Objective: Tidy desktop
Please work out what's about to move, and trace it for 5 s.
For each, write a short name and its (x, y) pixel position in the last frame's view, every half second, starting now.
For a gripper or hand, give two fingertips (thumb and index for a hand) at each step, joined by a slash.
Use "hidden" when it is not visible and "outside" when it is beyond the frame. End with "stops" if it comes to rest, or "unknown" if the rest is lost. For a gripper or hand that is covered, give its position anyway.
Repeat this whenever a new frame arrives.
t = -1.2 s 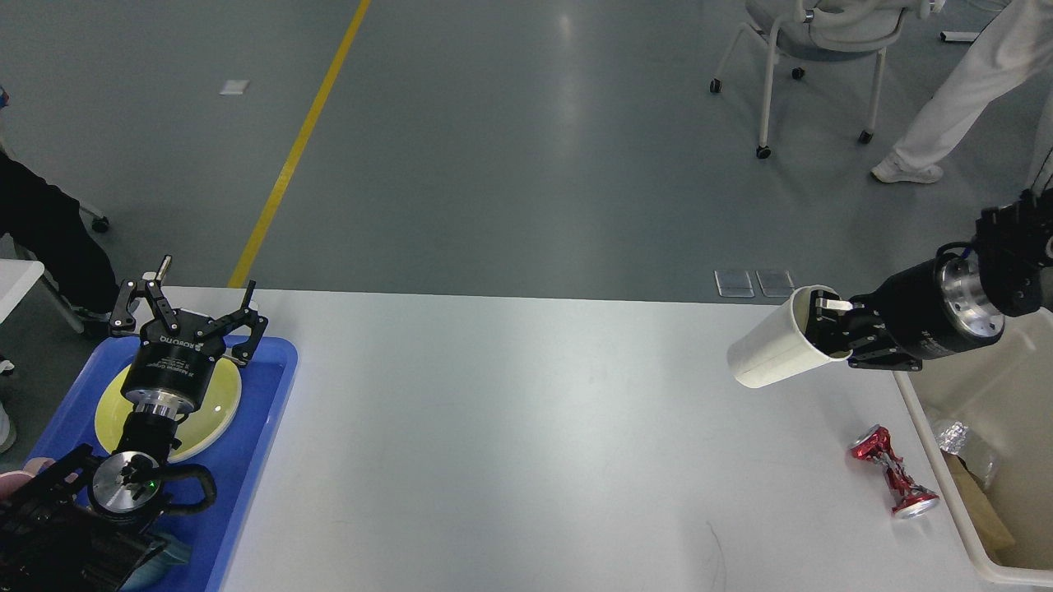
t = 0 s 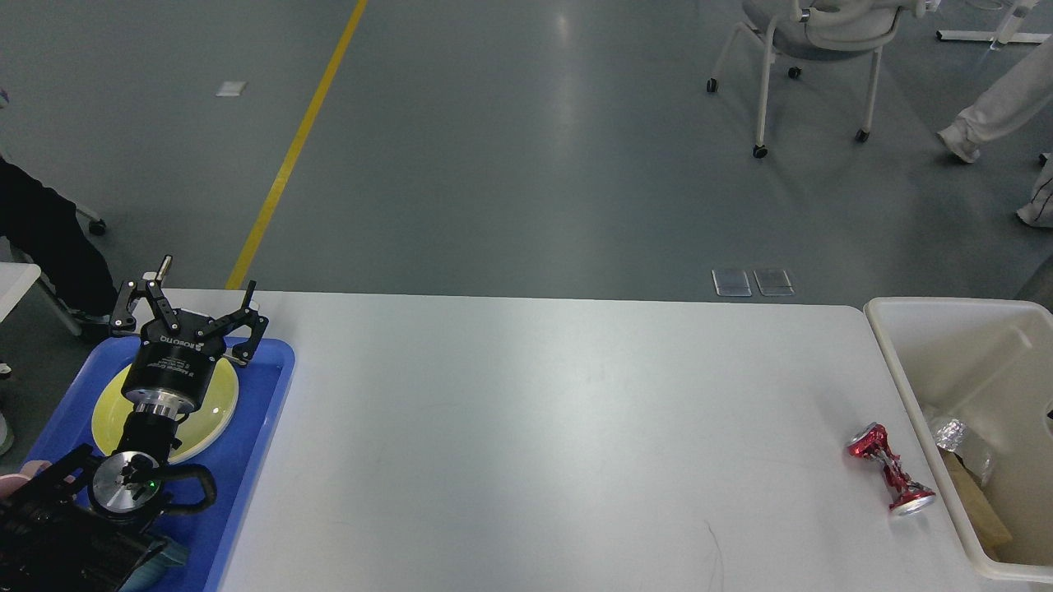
white paper cup: hidden (1024, 465) (1001, 501) (982, 529) stops
human hand on the left: outside outside outside outside outside outside outside outside outside (184, 189)/(174, 197) (337, 140)/(328, 149)
human hand on the right: outside outside outside outside outside outside outside outside (72, 42)/(84, 53) (224, 30)/(238, 37) outside
robot's right gripper: outside (1033, 425)/outside (962, 313)/(1014, 359) (827, 198)/(875, 242) (759, 158)/(812, 194) (758, 166)/(814, 201) (759, 332)/(827, 358) (832, 404)/(906, 424) (877, 461)/(951, 472) (893, 480)/(933, 484) (903, 479)/(903, 479)

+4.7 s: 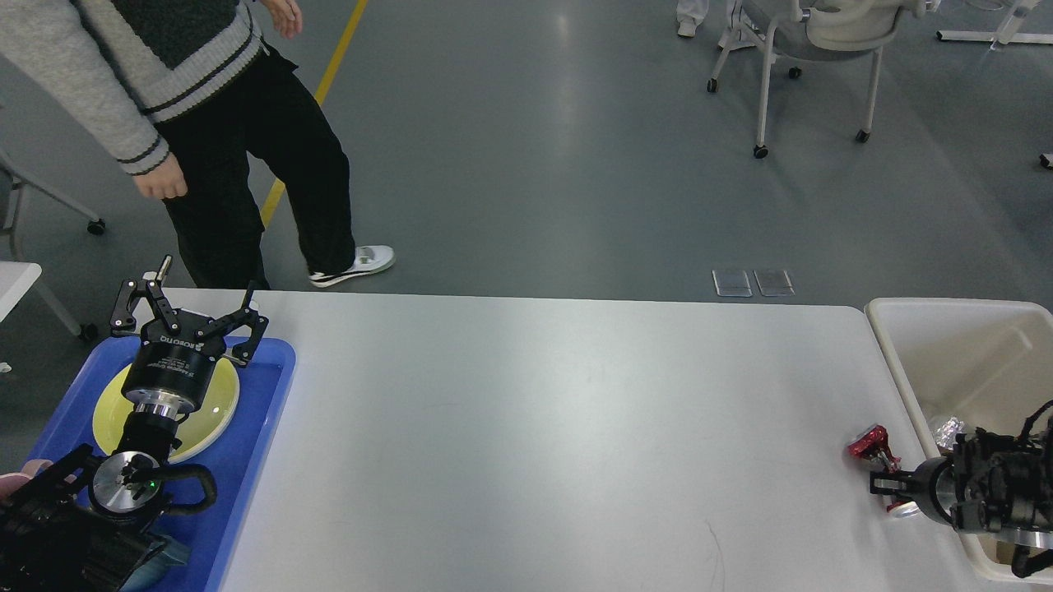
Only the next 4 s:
crushed red can: (887, 470) (894, 441) (833, 347) (853, 343) (974, 387) hidden hidden hidden hidden
human hand on the left: (184, 189)/(174, 197) (428, 113)/(420, 123) (522, 140)/(512, 148) (657, 156)/(649, 164) (716, 148)/(708, 157) (776, 176)/(767, 185) (965, 258)/(978, 261) (1001, 387)/(974, 404) (993, 421)/(965, 427)
human hand on the right: (283, 25)/(298, 31) outside (581, 20)/(596, 26) outside (861, 89)/(862, 102) outside outside outside outside
robot's right gripper: (904, 485)/(904, 485) (904, 455)/(904, 455) (804, 359)/(804, 359) (863, 364)/(863, 364) (1009, 415)/(1009, 415) (1003, 390)/outside (993, 384)/outside (960, 301)/(1016, 345) (896, 212)/(885, 274)

